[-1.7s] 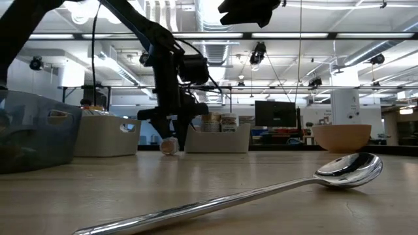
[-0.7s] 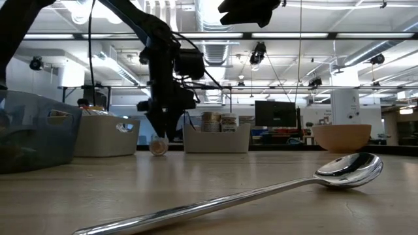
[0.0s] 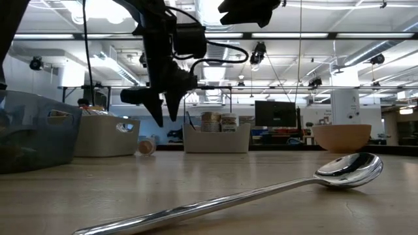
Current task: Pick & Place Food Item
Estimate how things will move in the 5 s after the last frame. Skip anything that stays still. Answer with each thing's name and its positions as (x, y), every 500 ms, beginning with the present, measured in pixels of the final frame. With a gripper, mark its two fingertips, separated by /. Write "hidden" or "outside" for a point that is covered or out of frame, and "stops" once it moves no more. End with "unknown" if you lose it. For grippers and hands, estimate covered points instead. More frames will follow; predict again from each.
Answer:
small clear spice jar: (146, 146) (142, 146) (139, 146) (144, 146) (156, 147) (158, 143) (165, 140) (175, 136) (185, 131) (185, 129) (185, 127)
beige basket with handle holes: (102, 136) (98, 136) (94, 136) (89, 136) (78, 136) (79, 136) (83, 136) stops
robot's left gripper: (173, 120)/(161, 125) (157, 124)/(141, 126) (149, 143)/(131, 144) (153, 147)/(134, 149) (165, 144)/(147, 149) (166, 139)/(149, 145) (171, 133)/(154, 139) (179, 132)/(166, 138) (188, 127)/(181, 128) (187, 126)/(182, 125) (187, 125)/(183, 121)
robot's right gripper: (219, 11)/(221, 22) (219, 11)/(221, 22) (219, 11)/(221, 22) (219, 11)/(221, 22) (219, 11)/(221, 23) (219, 11)/(221, 22) (219, 11)/(221, 22) (219, 11)/(221, 22) (219, 11)/(221, 22) (216, 5)/(220, 20) (244, 53)/(244, 62)

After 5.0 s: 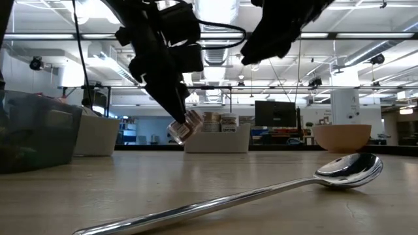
small clear spice jar: (185, 127) (199, 104) (205, 94) (207, 92) (210, 89) (211, 88) (216, 84) (234, 74) (240, 78) (235, 90) (234, 101)
robot's left gripper: (187, 125)/(183, 121) (201, 99)/(199, 93) (206, 94)/(203, 87) (208, 92)/(206, 85) (210, 89)/(208, 80) (211, 87)/(208, 79) (212, 81)/(211, 70) (199, 32)/(198, 14) outside (164, 10)/outside (148, 16)/outside
robot's right gripper: (244, 53)/(244, 62) (230, 53)/(233, 66) (210, 74)/(217, 83) (209, 75)/(214, 85) (209, 74)/(215, 85) (210, 76)/(214, 84) (213, 69)/(217, 78) (232, 56)/(237, 63) (241, 69)/(246, 74) (230, 93)/(236, 95) (231, 109)/(236, 110)

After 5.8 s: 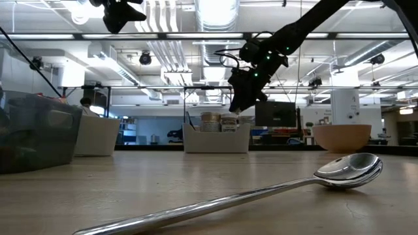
small clear spice jar: (232, 117) (233, 120) (235, 127) (236, 128) (236, 130) (236, 132) hidden hidden hidden hidden hidden
robot's right gripper: (231, 115)/(235, 116) (231, 118)/(235, 119) (233, 122)/(238, 123) (237, 124)/(240, 124) (236, 121)/(235, 119) (238, 129)/(236, 127) (239, 134)/(237, 134) (237, 134)/(236, 134) (236, 130)/(236, 130) (240, 107)/(242, 108) (241, 71)/(242, 78)

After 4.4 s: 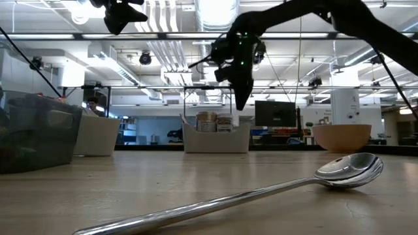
robot's left gripper: (147, 20)/(143, 4) (146, 21)/(142, 6) (160, 42)/(163, 24) (179, 32)/(182, 8) (181, 36)/(181, 4) (196, 65)/(207, 29) (218, 80)/(236, 41) (250, 68)/(284, 24) (245, 141)/(281, 119) (236, 185)/(269, 169) (224, 154)/(251, 135)
robot's right gripper: (237, 111)/(239, 112) (241, 81)/(242, 87) (247, 53)/(251, 61) (260, 46)/(263, 59) (271, 45)/(273, 58) (276, 48)/(278, 60) (289, 63)/(296, 72) (293, 61)/(299, 71) (300, 70)/(306, 80) (313, 69)/(317, 81) (323, 55)/(317, 72)

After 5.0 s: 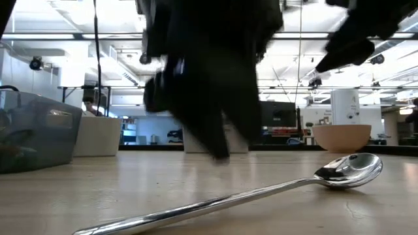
metal spoon: (251, 195) (251, 195) (252, 193) (253, 185) (254, 177) (235, 87) (211, 17) (194, 11) (187, 12) (191, 10) (205, 31)
robot's left gripper: (224, 154)/(251, 135) (180, 81)/(187, 46) (157, 49)/(152, 19) (115, 55)/(107, 33) (116, 46)/(110, 17) (130, 37)/(131, 0) (134, 12)/outside outside (141, 15)/outside (141, 7)/(141, 7) (156, 13)/(156, 13)
robot's right gripper: (323, 55)/(317, 72) (382, 79)/(327, 97) (392, 142)/(296, 135) (321, 212)/(282, 197) (297, 189)/(295, 189) (254, 71)/(253, 70) (217, 18)/(217, 18) (202, 25)/(201, 25) (196, 23)/(196, 23) (200, 24)/(199, 23) outside

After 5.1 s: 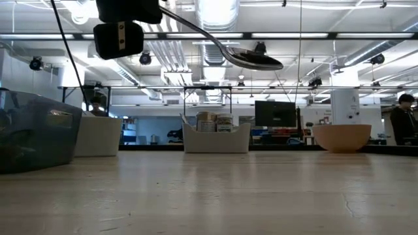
metal spoon: (208, 35) (203, 45) (206, 1) hidden hidden hidden hidden hidden hidden hidden hidden
robot's left gripper: (158, 18)/(158, 18) (161, 42)/(161, 42) outside outside outside outside outside outside outside outside outside

